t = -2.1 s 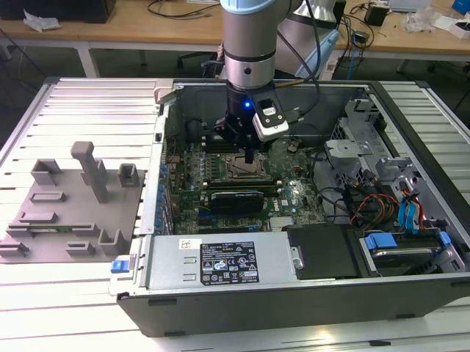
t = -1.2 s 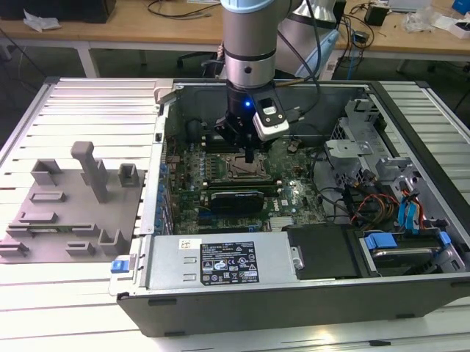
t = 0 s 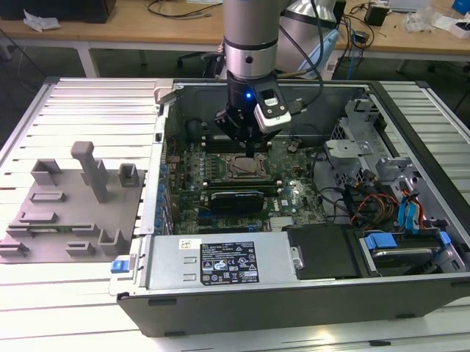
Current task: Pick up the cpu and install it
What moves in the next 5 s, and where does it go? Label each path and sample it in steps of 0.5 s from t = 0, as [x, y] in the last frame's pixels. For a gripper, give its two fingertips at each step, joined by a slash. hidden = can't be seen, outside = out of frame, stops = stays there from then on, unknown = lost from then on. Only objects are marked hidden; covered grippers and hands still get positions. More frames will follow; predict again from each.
gripper: [250, 156]/[250, 156] [250, 153]/[250, 153] [251, 153]/[250, 153] [251, 154]/[250, 154] [251, 155]/[250, 155] [251, 157]/[251, 157] [251, 160]/[251, 160] [251, 163]/[250, 163] stops

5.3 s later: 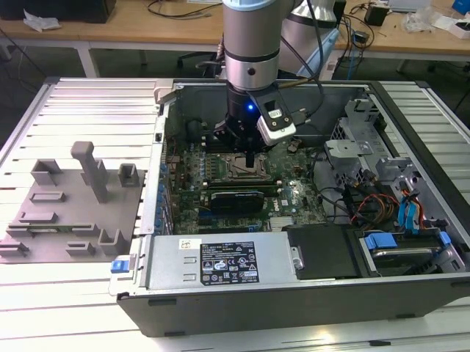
gripper: [250, 166]/[249, 166] [249, 166]/[249, 166] [247, 167]/[246, 167] [246, 169]/[245, 169] [244, 171]/[243, 171] [243, 172]/[242, 172] [241, 173]/[241, 173] [238, 175]/[238, 175] stops

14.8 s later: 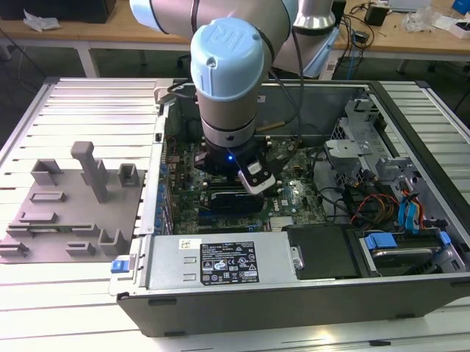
gripper: [231, 180]/[231, 180] [230, 178]/[230, 178] [227, 179]/[227, 179] [225, 179]/[225, 179] [224, 179]/[224, 179] [224, 180]/[224, 180] [224, 180]/[224, 180] [224, 179]/[224, 179] [225, 175]/[224, 175] stops

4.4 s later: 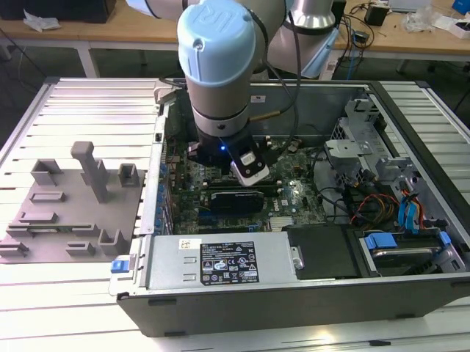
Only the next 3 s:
gripper: [226, 172]/[225, 172] [227, 173]/[226, 173] [231, 173]/[230, 173] [237, 173]/[237, 173] [245, 172]/[245, 172] [246, 166]/[245, 166] [249, 165]/[249, 165]

